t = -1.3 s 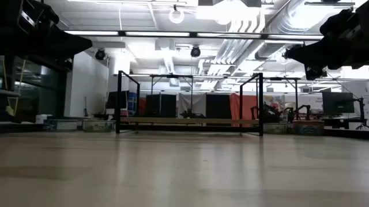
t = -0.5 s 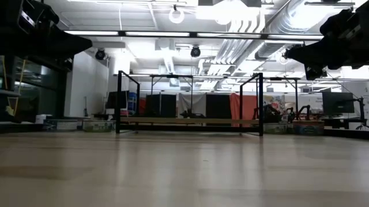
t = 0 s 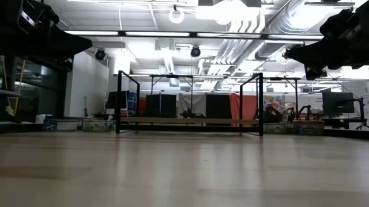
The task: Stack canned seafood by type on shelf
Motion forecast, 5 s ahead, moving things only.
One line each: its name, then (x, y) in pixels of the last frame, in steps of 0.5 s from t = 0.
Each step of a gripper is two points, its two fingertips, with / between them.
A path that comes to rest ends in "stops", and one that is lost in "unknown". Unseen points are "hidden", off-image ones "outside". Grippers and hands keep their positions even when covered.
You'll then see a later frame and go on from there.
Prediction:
robot's left gripper: (91, 44)/(91, 44) (91, 44)/(91, 44) (91, 44)/(91, 44) (91, 44)/(91, 44) (91, 44)/(91, 44) (91, 44)/(91, 44) (87, 12)/(87, 11) outside (95, 21)/(95, 21) (94, 77)/(94, 77) (93, 103)/(93, 103)

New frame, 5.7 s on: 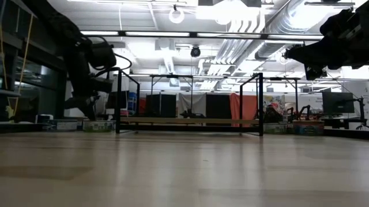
green-label seafood can: (97, 126) (87, 127) (81, 127) (100, 129) (149, 132) (195, 133) (214, 134) stops
robot's left gripper: (95, 119)/(95, 119) (77, 124)/(77, 124) (70, 125)/(70, 125) (98, 120)/(97, 120) (171, 125)/(171, 125) (221, 67)/(221, 67) (180, 13)/(180, 13) (170, 45)/(170, 45) (170, 62)/(170, 62) (199, 83)/(199, 83) (190, 110)/(190, 110)
robot's right gripper: (288, 56)/(288, 56) (288, 56)/(288, 56) (288, 56)/(288, 56) (288, 56)/(288, 56) (288, 56)/(288, 56) (288, 56)/(288, 56) (291, 12)/(291, 12) (246, 25)/(246, 25) (269, 76)/(269, 76) (260, 123)/(260, 123) (246, 143)/(246, 143)

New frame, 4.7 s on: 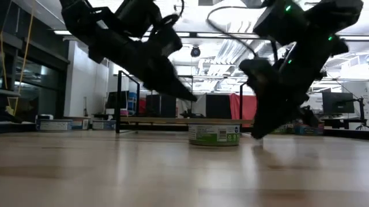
green-label seafood can: (214, 134) (215, 133) (208, 121) (209, 118) (212, 118) (215, 118) stops
robot's left gripper: (194, 100)/(194, 100) (193, 121)/(193, 121) (190, 126)/(190, 126) (194, 122)/(194, 122) (206, 102)/(206, 102) (215, 69)/(215, 69) (160, 32)/(160, 32) (153, 46)/(153, 46) stops
robot's right gripper: (253, 141)/(253, 141) (239, 138)/(239, 138) (225, 102)/(225, 102) (223, 93)/(223, 93) (224, 88)/(225, 89) (222, 55)/(222, 55) (214, 12)/(214, 18) (216, 53)/(213, 69) (204, 83)/(208, 93) (200, 80)/(209, 89) (207, 92)/(217, 101)

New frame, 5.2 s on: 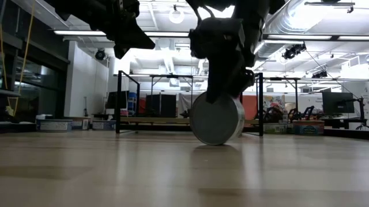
green-label seafood can: (217, 117) (224, 117) (244, 114) (284, 100) (228, 82) (223, 95) (217, 107) (219, 108) (221, 110) (223, 111) (227, 113)
black-framed wooden shelf: (190, 105) (190, 105) (190, 105) (190, 105) (190, 105) (190, 105) (190, 105) (190, 105) (191, 105) (194, 104) (199, 103)
robot's left gripper: (153, 46)/(153, 46) (153, 46)/(153, 46) (153, 46)/(153, 46) (156, 41)/(156, 41) (156, 40)/(156, 39) (153, 15)/(153, 15) (148, 7)/(148, 7) (148, 10)/(148, 10) (148, 13)/(148, 13) (148, 14)/(148, 14) (148, 16)/(148, 16)
robot's right gripper: (210, 104)/(220, 112) (214, 111)/(218, 114) (249, 109)/(250, 111) (279, 88)/(284, 94) (226, 77)/(231, 85) (218, 96)/(221, 103) (212, 101)/(219, 116) (213, 102)/(221, 119) (217, 105)/(225, 121) (224, 95)/(234, 110) (232, 97)/(242, 111)

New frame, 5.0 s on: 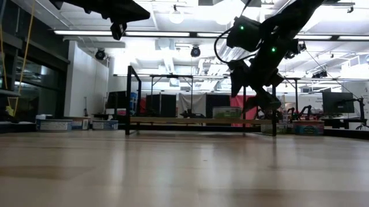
robot's left gripper: (148, 16)/(148, 16) (149, 16)/(149, 16) outside outside outside outside stops
robot's right gripper: (232, 97)/(242, 111) (228, 86)/(242, 100) (208, 51)/(219, 69) (209, 67)/(210, 68) (206, 60)/(206, 60) (202, 93)/(202, 93) (216, 104)/(216, 104) (220, 105)/(220, 105) (225, 112)/(225, 112) (231, 112)/(231, 112) (226, 102)/(226, 102)

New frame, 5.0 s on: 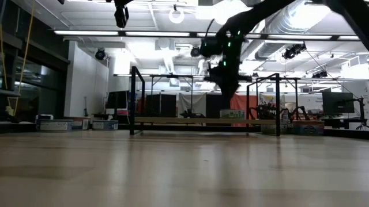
black-framed wooden shelf: (204, 104) (204, 104) (204, 104) (204, 104) (199, 104) (196, 103) stops
robot's left gripper: outside outside outside (135, 0)/(135, 0) (135, 1)/(135, 1) (131, 4)/(131, 4) outside outside outside outside outside
robot's right gripper: (226, 102)/(226, 102) (240, 76)/(240, 76) (242, 89)/(242, 89) (244, 89)/(244, 89) (246, 90)/(246, 90) (247, 88)/(247, 88) (255, 58)/(255, 58) (250, 12)/(250, 12) outside outside outside

